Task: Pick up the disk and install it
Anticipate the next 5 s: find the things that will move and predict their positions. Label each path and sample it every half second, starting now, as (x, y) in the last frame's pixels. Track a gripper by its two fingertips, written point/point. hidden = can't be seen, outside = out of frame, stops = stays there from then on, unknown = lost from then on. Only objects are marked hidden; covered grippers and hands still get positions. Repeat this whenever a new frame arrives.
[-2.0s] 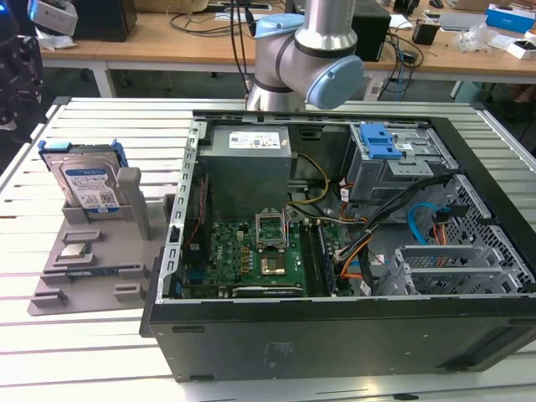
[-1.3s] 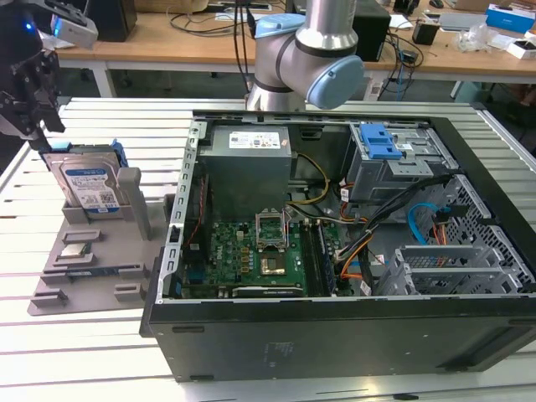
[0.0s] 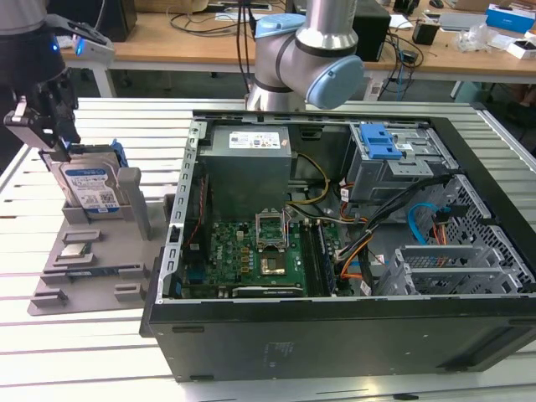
gripper: (73, 145)/(64, 163) (79, 152)/(71, 169) (83, 157)/(75, 174) (85, 161)/(77, 178) (85, 161)/(78, 178) (84, 164)/(79, 176) (84, 164)/(79, 176) (84, 164)/(79, 176) (84, 164)/(79, 176) (83, 162)/(78, 174) (82, 159)/(76, 171)

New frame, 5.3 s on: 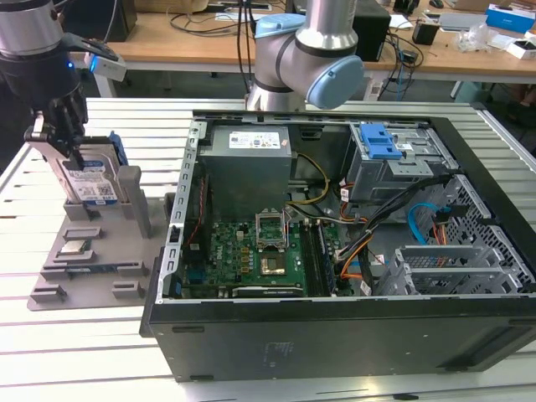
hard disk in blue caddy: (88, 175) (87, 173) (86, 170) (85, 165) (84, 163) (82, 160) (81, 156) (80, 152) (78, 147) (77, 143) (75, 139)
gripper: (81, 157)/(76, 169) (80, 154)/(75, 166) (79, 152)/(74, 164) (78, 147)/(72, 159) (76, 144)/(71, 156) (76, 141)/(70, 153) (75, 137)/(69, 149) (76, 132)/(70, 144) (76, 128)/(70, 139) (75, 124)/(69, 135) (73, 119)/(67, 130)

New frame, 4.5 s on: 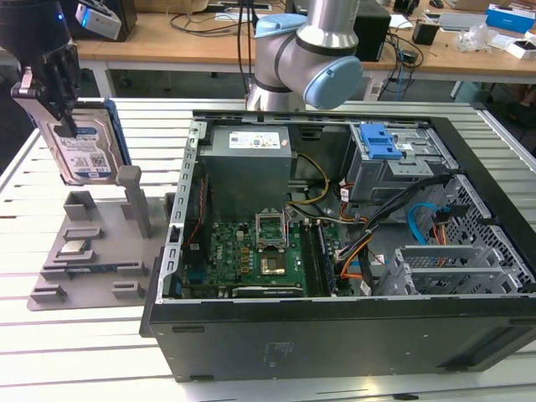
hard disk in blue caddy: (77, 143) (75, 139) (74, 134) (72, 130) (71, 126) (70, 121) (69, 118) (68, 114) (66, 109) (65, 105) (64, 100)
gripper: (75, 124)/(69, 135) (73, 119)/(67, 130) (71, 113)/(65, 124) (69, 109)/(63, 120) (68, 105)/(62, 116) (67, 100)/(60, 111) (65, 96)/(59, 107) (64, 91)/(57, 102) (63, 87)/(56, 98) (62, 83)/(55, 93) (60, 77)/(53, 88)

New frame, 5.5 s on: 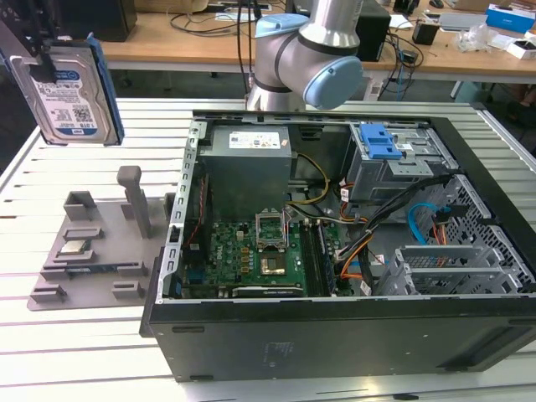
hard disk in blue caddy: (61, 93) (60, 87) (58, 81) (56, 76) (55, 71) (53, 65) (51, 59) (50, 54) (48, 46) (46, 40) (45, 37)
gripper: (58, 70)/(50, 81) (55, 64)/(48, 75) (53, 57)/(46, 67) (51, 51)/(44, 61) (50, 46)/(42, 57) (48, 40)/(40, 50) (46, 33)/(38, 43) (44, 27)/(36, 36) (42, 19)/(33, 29) (39, 10)/(30, 19) (38, 8)/(29, 18)

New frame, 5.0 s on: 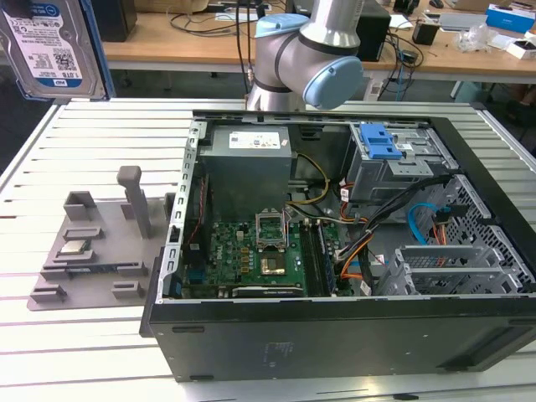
hard disk in blue caddy: (45, 37) (51, 37) (66, 37) (87, 38) (100, 38) (113, 39) (127, 39) (139, 39) (149, 39) (160, 39) (170, 39)
gripper: (38, 8)/(29, 18) (44, 9)/(35, 18) (60, 9)/(51, 18) (83, 10)/(76, 19) (97, 11)/(91, 20) (110, 11)/(104, 20) (125, 12)/(120, 21) (137, 12)/(132, 21) (148, 12)/(144, 22) (158, 13)/(155, 22) (168, 13)/(165, 22)

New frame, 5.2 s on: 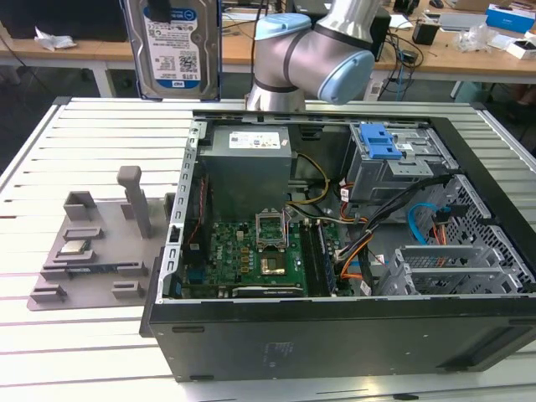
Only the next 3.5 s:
hard disk in blue caddy: (174, 39) (189, 39) (203, 40) (218, 40) (231, 40) (242, 41) (254, 41) (266, 41)
gripper: (174, 13)/(171, 22) (185, 14)/(183, 23) (200, 14)/(198, 23) (215, 15)/(214, 24) (226, 15)/(226, 24) (242, 16)/(242, 25) (252, 16)/(253, 25) (264, 17)/(265, 26)

